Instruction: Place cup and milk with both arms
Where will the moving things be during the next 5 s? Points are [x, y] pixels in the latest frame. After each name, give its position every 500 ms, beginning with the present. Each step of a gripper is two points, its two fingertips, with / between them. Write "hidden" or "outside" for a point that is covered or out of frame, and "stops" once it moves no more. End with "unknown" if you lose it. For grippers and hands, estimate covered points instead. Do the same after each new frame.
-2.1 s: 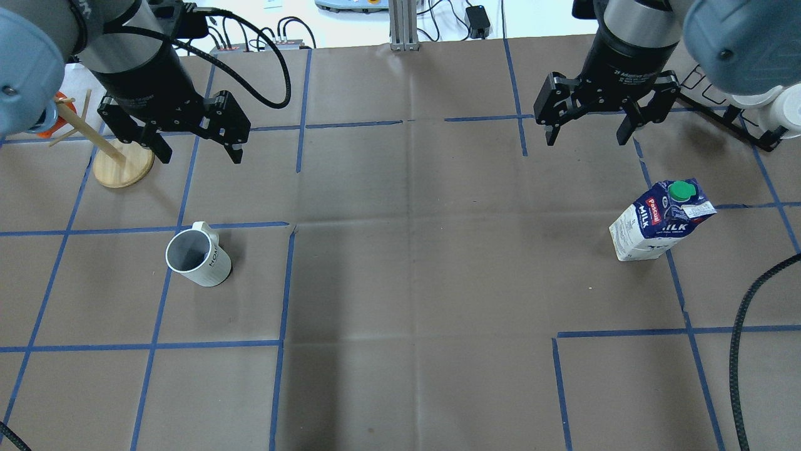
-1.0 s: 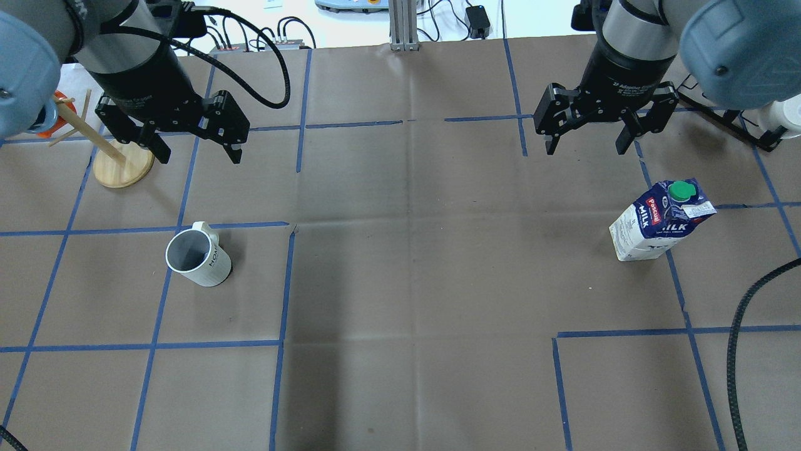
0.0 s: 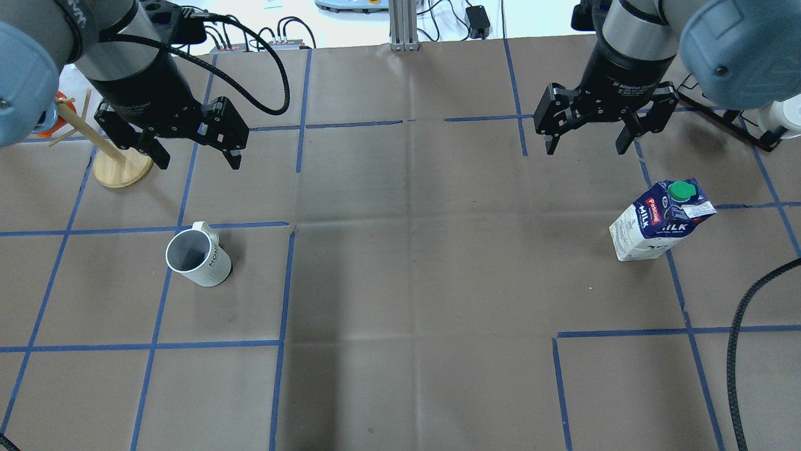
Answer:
white mug: [199, 256] [199, 256] [199, 256] [199, 256] [199, 256] [199, 256] [199, 256] [199, 254] [208, 240] [249, 189] [302, 156]
robot's left gripper: [170, 164]/[234, 164] [152, 170]/[216, 167] [147, 194]/[206, 187] [136, 230]/[188, 225] [134, 243]/[184, 238] [141, 245]/[189, 240] [147, 249]/[192, 245] [166, 254]/[183, 252] [175, 252]/[176, 252] [198, 195]/[200, 195] [291, 144]/[292, 144]

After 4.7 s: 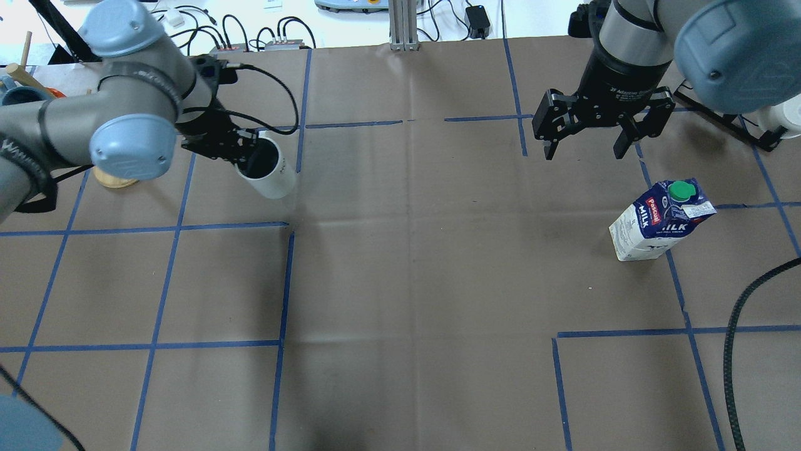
white mug: [267, 167] [329, 149] [361, 143] [374, 146] [386, 149] stops
robot's left gripper: [240, 166]/[242, 166] [318, 138]/[319, 138] [355, 136]/[356, 136] [364, 140]/[365, 140] [364, 145]/[365, 145] [365, 145]/[366, 145] [365, 144]/[368, 144] [358, 143]/[375, 144] [329, 133]/[375, 134] [256, 162]/[314, 160] [197, 187]/[262, 180]
robot's right gripper: [551, 154]/[614, 154] [550, 167]/[613, 165] [550, 167]/[613, 165] [551, 166]/[613, 164] [553, 165]/[616, 163] [559, 164]/[622, 161] [560, 160]/[623, 156] [579, 156]/[641, 151] [667, 152]/[728, 145] [674, 168]/[732, 160] [661, 186]/[716, 179]

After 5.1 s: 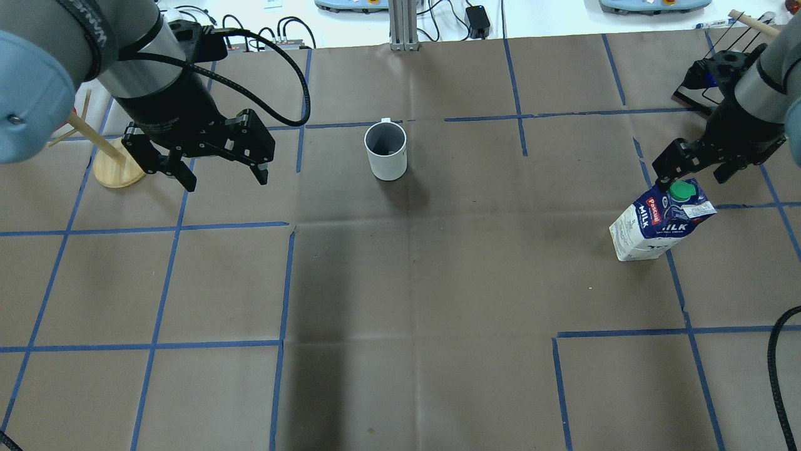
blue and white milk carton: [660, 222] [660, 222] [658, 220] [657, 219] [674, 195] [666, 164] [602, 122] [521, 95] [432, 116] [426, 126] [430, 130]
robot's left gripper: [194, 187]/[259, 180] [192, 195]/[258, 188] [197, 184]/[261, 179] [187, 177]/[251, 177] [187, 172]/[250, 176] [186, 173]/[249, 177] [185, 173]/[249, 177] stops
robot's right gripper: [658, 191]/[712, 184] [650, 204]/[702, 197] [647, 209]/[695, 203] [655, 208]/[685, 204] [677, 180]/[706, 176] [675, 142]/[706, 139] [575, 89]/[604, 86] [466, 73]/[491, 71] [420, 96]/[444, 95] [417, 108]/[441, 107] [412, 97]/[458, 96]

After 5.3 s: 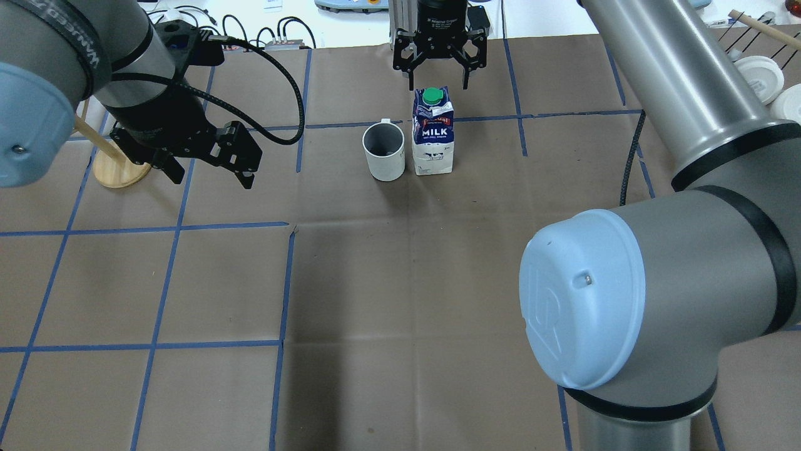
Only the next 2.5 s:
robot's right gripper: [416, 86]/[465, 85] [450, 67]/[504, 65] [520, 76]/[578, 74] [546, 131]/[609, 133] [547, 160]/[612, 163] [556, 162]/[621, 164]

